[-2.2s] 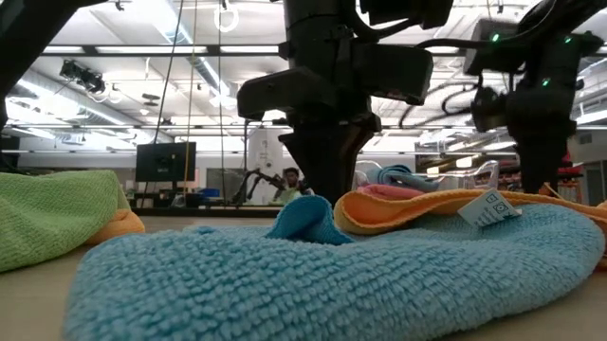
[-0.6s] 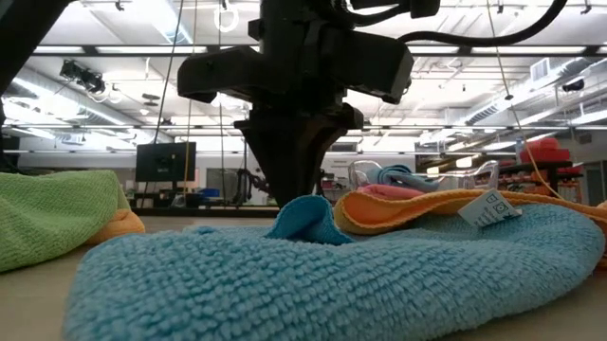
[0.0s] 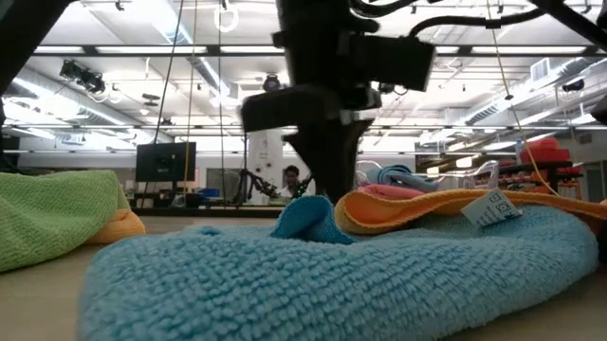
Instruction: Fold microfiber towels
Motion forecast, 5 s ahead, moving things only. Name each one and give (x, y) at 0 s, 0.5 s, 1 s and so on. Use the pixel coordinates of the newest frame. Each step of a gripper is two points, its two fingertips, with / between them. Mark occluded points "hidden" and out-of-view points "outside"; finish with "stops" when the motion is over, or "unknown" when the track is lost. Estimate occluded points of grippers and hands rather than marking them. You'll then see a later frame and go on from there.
orange microfiber towel: (479, 214) (482, 211) (482, 211) (474, 211) (466, 211) (487, 207) (498, 204) (476, 216) (471, 216) stops
blue microfiber towel: (332, 273) (339, 274) (339, 274) (339, 274) (339, 274) (352, 271) (360, 271) (327, 278) (313, 280) stops
robot's left gripper: (346, 205)/(342, 208) (370, 247)/(366, 251) (367, 246)/(364, 252) (367, 247)/(364, 252) (368, 248)/(365, 253) (368, 248)/(366, 253) (369, 250)/(366, 254) (356, 242)/(351, 246) (333, 243)/(326, 246) (333, 242)/(326, 245) (318, 228)/(312, 230)
robot's right gripper: outside outside outside (605, 275)/(591, 260) (573, 260)/(571, 248) outside outside outside outside outside/(581, 211) outside

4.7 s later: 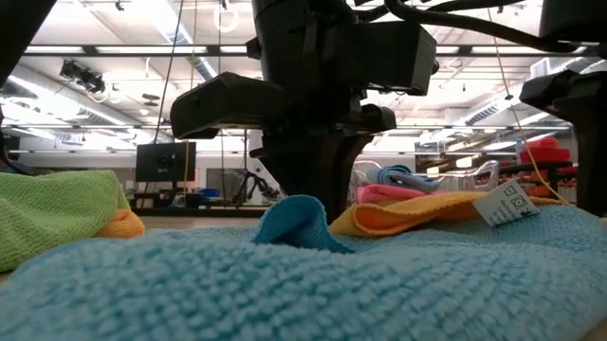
orange microfiber towel: (469, 216) (471, 212) (474, 207) (474, 214) (474, 214) (476, 214) (476, 211) (467, 198) (457, 185) (451, 184) (451, 185)
robot's left gripper: (330, 240)/(325, 243) (304, 229)/(300, 230) (281, 228)/(276, 230) (285, 229)/(279, 230) (311, 205)/(301, 211) (370, 205)/(315, 249) (398, 198)/(370, 239) (391, 185)/(389, 187) (375, 127)/(374, 128) (359, 135)/(357, 136) (353, 138)/(350, 140)
robot's right gripper: outside/(590, 216) outside outside outside outside outside outside outside outside/(597, 129) outside/(584, 186) outside/(595, 214)

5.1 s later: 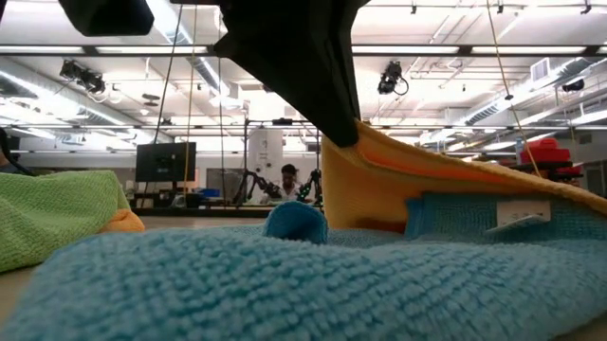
orange microfiber towel: (451, 185) (474, 148) (498, 112) (552, 85) hidden hidden hidden hidden hidden hidden hidden
robot's left gripper: (353, 139)/(351, 140) (370, 59)/(369, 59) outside outside outside outside outside outside outside outside outside
robot's right gripper: outside/(604, 219) outside outside outside outside outside outside stops

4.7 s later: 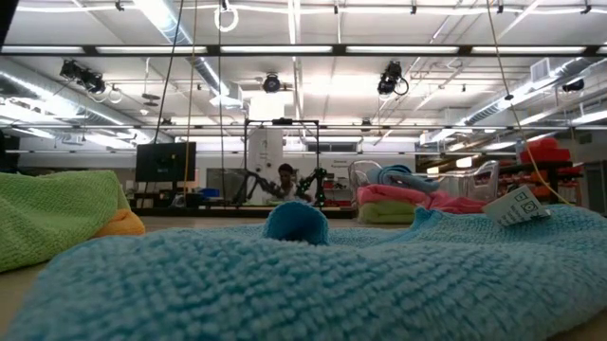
orange microfiber towel: hidden hidden hidden hidden hidden (512, 118) (470, 163) (426, 182) (373, 193) (349, 199) (346, 201)
blue microfiber towel: (322, 278) (322, 278) (322, 278) (322, 278) (322, 279) (321, 279) (311, 282) (308, 281) (283, 276) (267, 273) (264, 273)
robot's left gripper: outside outside outside outside outside (386, 25)/(386, 23) (314, 112)/(314, 112) (284, 133)/(284, 133) (203, 200)/(203, 200) (167, 189)/(162, 197) (242, 156)/(235, 162)
robot's right gripper: outside outside outside outside outside (575, 75)/(574, 76) (452, 118)/(451, 118) (401, 129)/(398, 130) (434, 159)/(422, 157) (454, 187)/(439, 185) (424, 177)/(415, 173)

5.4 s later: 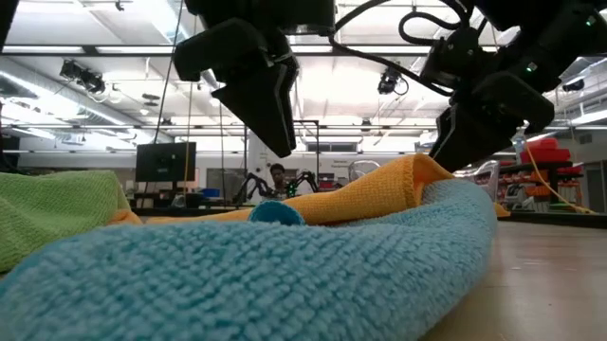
robot's left gripper: (292, 149)/(286, 155) (282, 163)/(275, 167) (310, 161)/(305, 163) (310, 161)/(305, 163) (309, 161)/(305, 163) (310, 161)/(306, 163) (342, 149)/(339, 152) (302, 171)/(300, 174) (297, 190)/(295, 191) (277, 214)/(273, 217) (280, 216)/(279, 217)
robot's right gripper: (426, 180)/(421, 178) (431, 179)/(425, 178) (459, 173)/(446, 174) (468, 171)/(453, 173) (466, 170)/(452, 172) (462, 168)/(449, 170) (444, 166)/(433, 156) (398, 176)/(389, 167) (392, 174)/(382, 168) stops

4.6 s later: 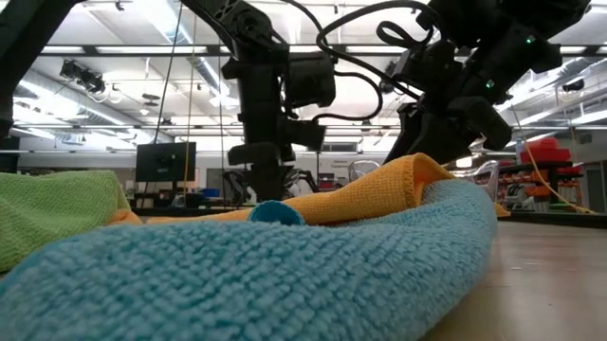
orange microfiber towel: (346, 201) (340, 201) (334, 201) (319, 193) stops
robot's left gripper: (278, 215)/(275, 218) (280, 215)/(279, 216) (255, 186)/(255, 186) (244, 182)/(243, 183) (259, 166)/(253, 173) (268, 178)/(265, 175) (298, 162)/(298, 158) (342, 135)/(346, 124) (353, 121)/(355, 102) (383, 73)/(379, 39) (380, 52)/(365, 17)
robot's right gripper: (394, 176)/(384, 170) (394, 176)/(384, 170) (394, 177)/(385, 170) (392, 174)/(383, 168) (392, 175)/(383, 168) (392, 174)/(383, 169) (386, 167)/(378, 163) (385, 157)/(376, 155) (384, 156)/(375, 154) (386, 154)/(378, 153) (387, 148)/(377, 149)

